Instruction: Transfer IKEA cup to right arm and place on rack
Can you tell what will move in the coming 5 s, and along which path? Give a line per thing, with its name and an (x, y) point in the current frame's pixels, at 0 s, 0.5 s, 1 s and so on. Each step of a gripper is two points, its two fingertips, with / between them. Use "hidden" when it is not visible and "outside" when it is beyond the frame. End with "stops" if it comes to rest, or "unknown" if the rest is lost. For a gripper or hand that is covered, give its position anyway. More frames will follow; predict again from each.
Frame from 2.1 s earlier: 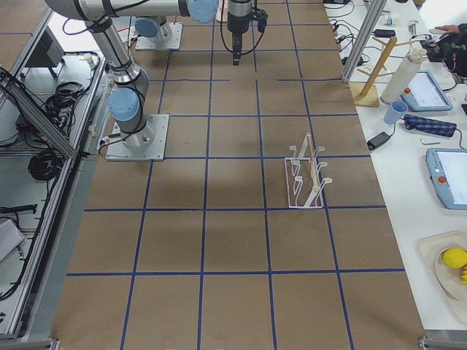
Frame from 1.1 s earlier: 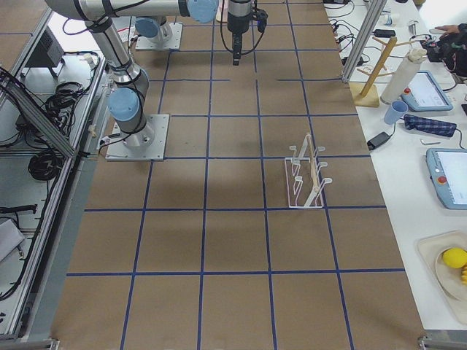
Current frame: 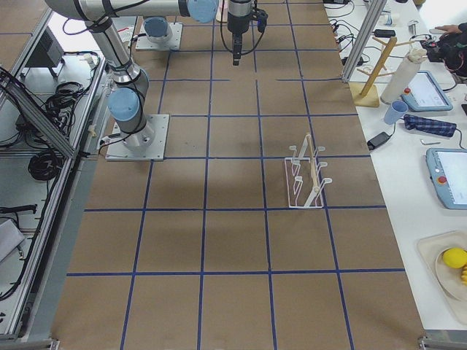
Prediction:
robot's right gripper: (236, 51)/(236, 65) (236, 51)/(236, 65) (239, 49)/(239, 64) (241, 50)/(241, 65) (247, 42)/(247, 59) (248, 27)/(247, 47) (251, 10)/(250, 32) outside/(253, 11) outside/(250, 4) outside/(250, 3) outside/(252, 8)

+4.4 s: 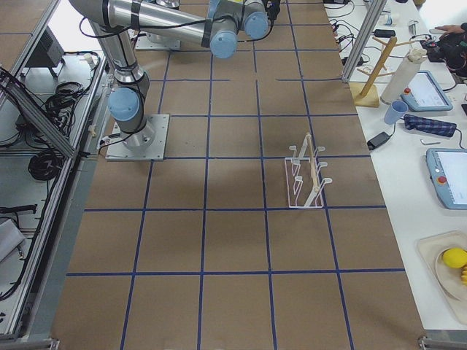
robot's left gripper: outside outside outside (258, 0)/outside (258, 0)/outside (258, 1)/outside (258, 2)/(258, 1) (258, 2)/(258, 2) (258, 3)/(258, 2) (257, 5)/outside (255, 4)/outside
robot's right gripper: outside/(250, 3) outside/(251, 8) outside/(250, 10) outside/(250, 8) outside/(250, 9) outside/(253, 10) outside/(254, 7) outside/(255, 8) outside/(257, 7) outside/(257, 7) outside/(267, 9)

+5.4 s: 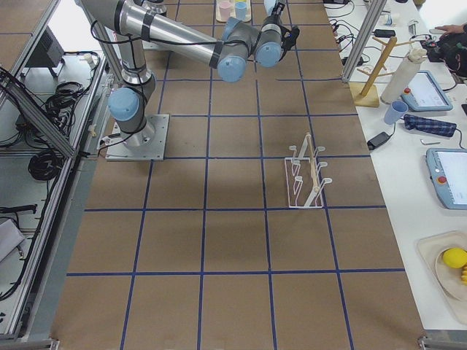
light blue cup: (271, 6) (266, 37) (264, 65) (269, 88) (275, 106) (282, 121) (288, 132) (291, 138) (293, 143) (293, 147) (293, 150)
robot's right gripper: (279, 4)/(272, 18) (276, 26)/(270, 42) (266, 57)/(261, 71) (269, 78)/(268, 90) (280, 96)/(282, 107) (286, 109)/(288, 120) (289, 121)/(291, 133) (291, 125)/(294, 137) (293, 131)/(296, 143) (293, 135)/(296, 147) (292, 138)/(295, 150)

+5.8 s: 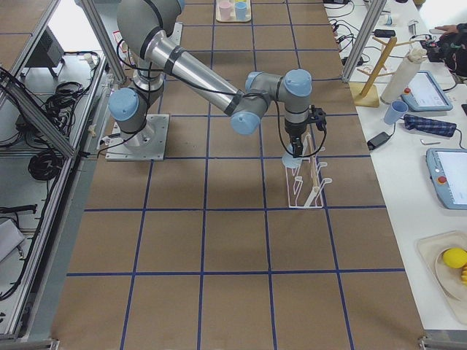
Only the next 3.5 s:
robot's right gripper: (294, 145)/(296, 157) (293, 143)/(297, 160) (292, 136)/(295, 153) (274, 112)/(275, 130) (258, 80)/(259, 97) (245, 53)/(246, 68) (230, 46)/(231, 60) (228, 48)/(228, 63)

